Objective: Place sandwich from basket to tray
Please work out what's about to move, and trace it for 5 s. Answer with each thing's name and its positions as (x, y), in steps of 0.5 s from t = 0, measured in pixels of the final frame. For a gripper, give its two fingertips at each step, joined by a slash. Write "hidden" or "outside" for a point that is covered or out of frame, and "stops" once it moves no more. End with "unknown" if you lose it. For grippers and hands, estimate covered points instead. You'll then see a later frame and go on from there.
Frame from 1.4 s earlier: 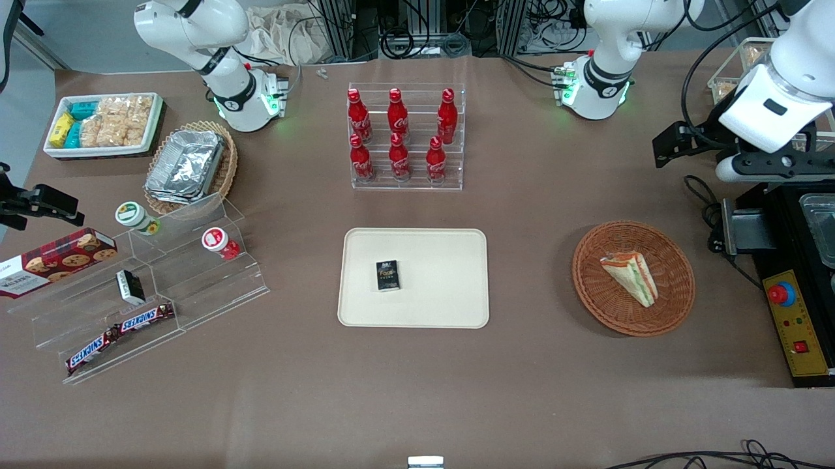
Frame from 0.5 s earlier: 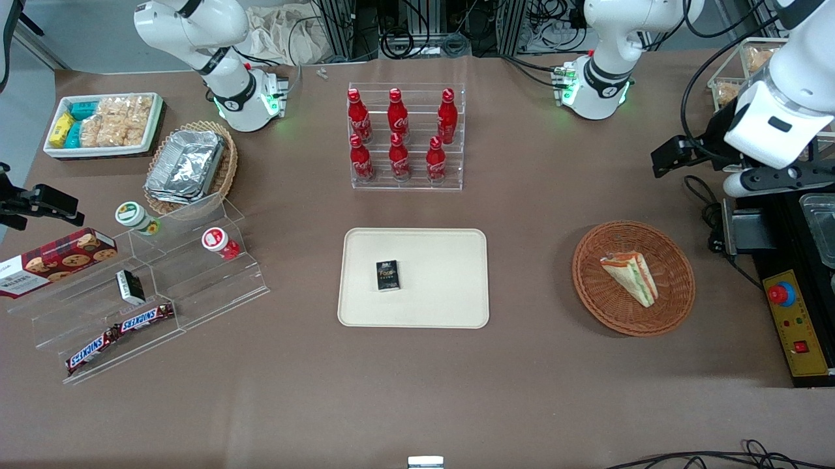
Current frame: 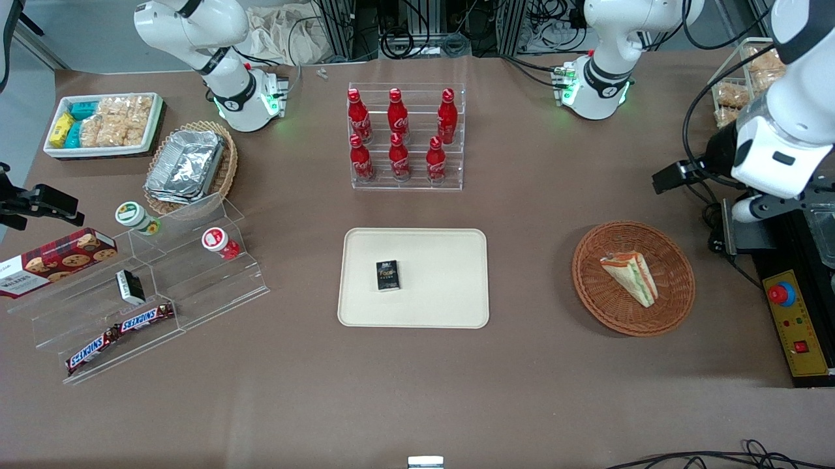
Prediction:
wrapped triangular sandwich: (631, 276) (631, 276) (631, 276) (631, 276) (631, 276) (631, 276) (631, 276) (631, 276) (634, 277) (654, 262) (617, 247)
gripper: (661, 197)/(708, 182) (669, 217)/(712, 198) (655, 239)/(692, 218) (644, 260)/(676, 236) (637, 281)/(664, 257) (628, 284)/(654, 262) (623, 286)/(648, 263) (621, 285)/(643, 265) (629, 281)/(636, 274) (652, 264)/(661, 257) (613, 246)/(624, 240)

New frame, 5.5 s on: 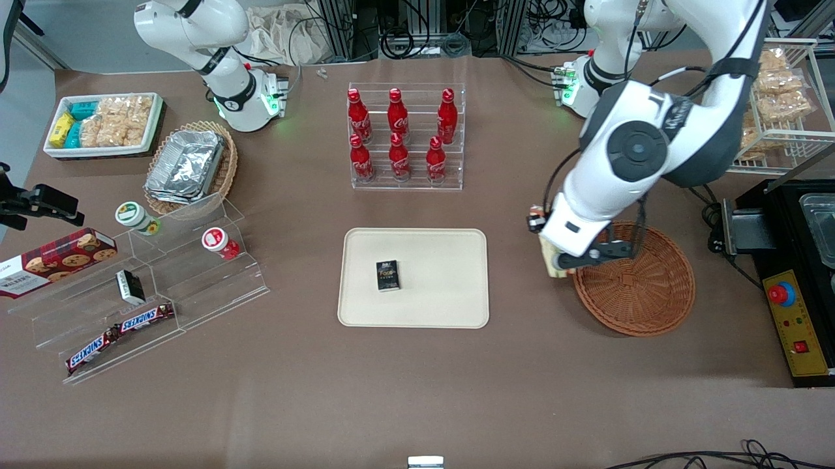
wrapped triangular sandwich: (552, 244) (508, 251) (477, 261) (463, 272) stops
gripper: (547, 236)/(557, 234) (496, 237)/(504, 236) (468, 249)/(475, 249) (459, 264)/(465, 264) (462, 270)/(468, 271) (463, 272)/(469, 272) (459, 275)/(478, 275) (452, 280)/(488, 280) (490, 269)/(531, 265) (575, 244)/(622, 235) (645, 213)/(697, 207)

